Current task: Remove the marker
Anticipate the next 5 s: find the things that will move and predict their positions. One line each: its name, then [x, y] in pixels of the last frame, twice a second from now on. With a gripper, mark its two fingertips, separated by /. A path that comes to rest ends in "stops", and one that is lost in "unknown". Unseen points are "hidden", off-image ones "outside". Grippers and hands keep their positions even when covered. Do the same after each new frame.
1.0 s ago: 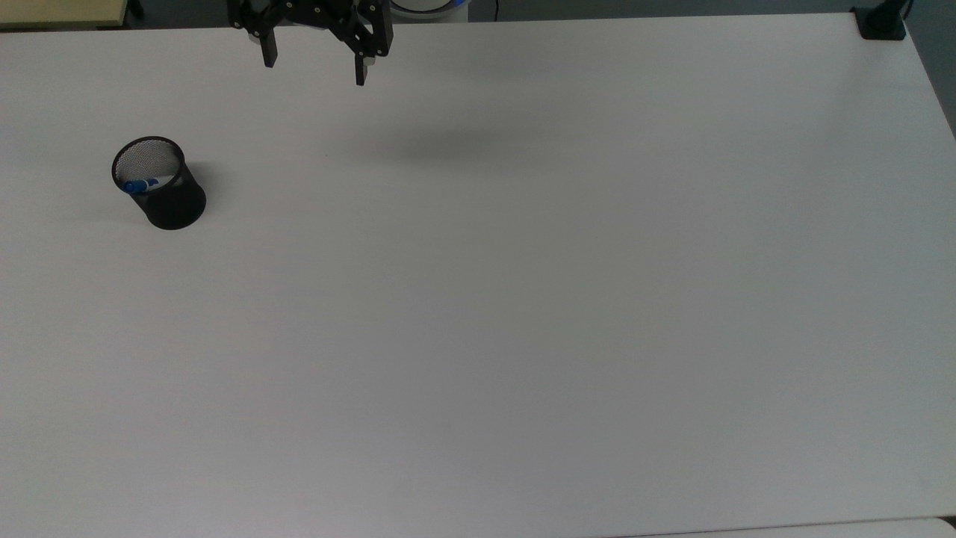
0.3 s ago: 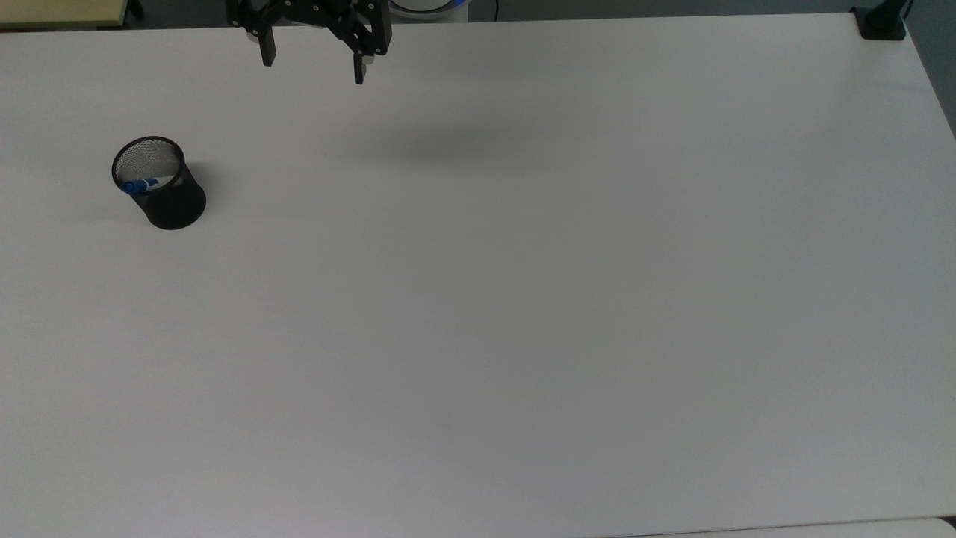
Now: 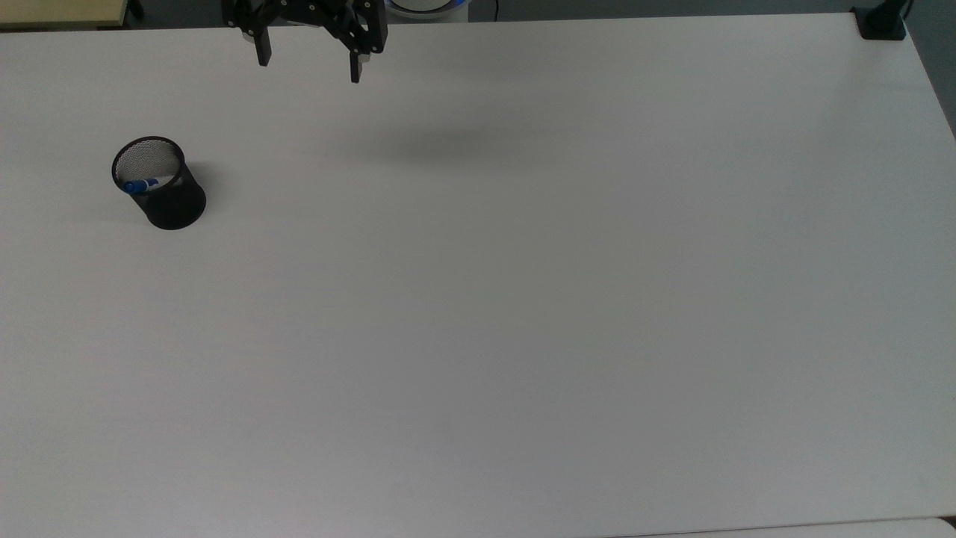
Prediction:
blue and white marker: [157, 182] [157, 182] [157, 182] [157, 182] [157, 182] [152, 181] [133, 157] [157, 76] [273, 86] [330, 153] [340, 181]
gripper: [269, 61]/[352, 76] [178, 44]/[265, 45] [80, 77]/[163, 97] [86, 156]/[160, 177] [102, 185]/[160, 202] [120, 198]/[133, 202] [100, 174]/[114, 179] [106, 86]/[122, 91] [267, 114]/[283, 114] [325, 207]/[339, 207] [333, 230]/[348, 230]

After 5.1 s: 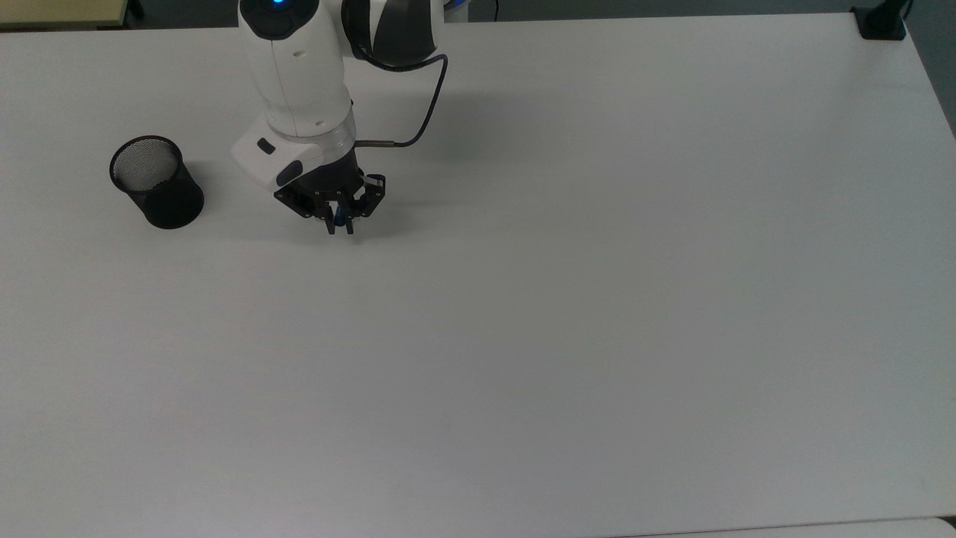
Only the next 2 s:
blue and white marker: [342, 185] [355, 207] stops
gripper: [332, 230]/[350, 230] [304, 224]/[368, 224] [265, 141]/[340, 148] [254, 34]/[331, 52] [262, 23]/[341, 38]

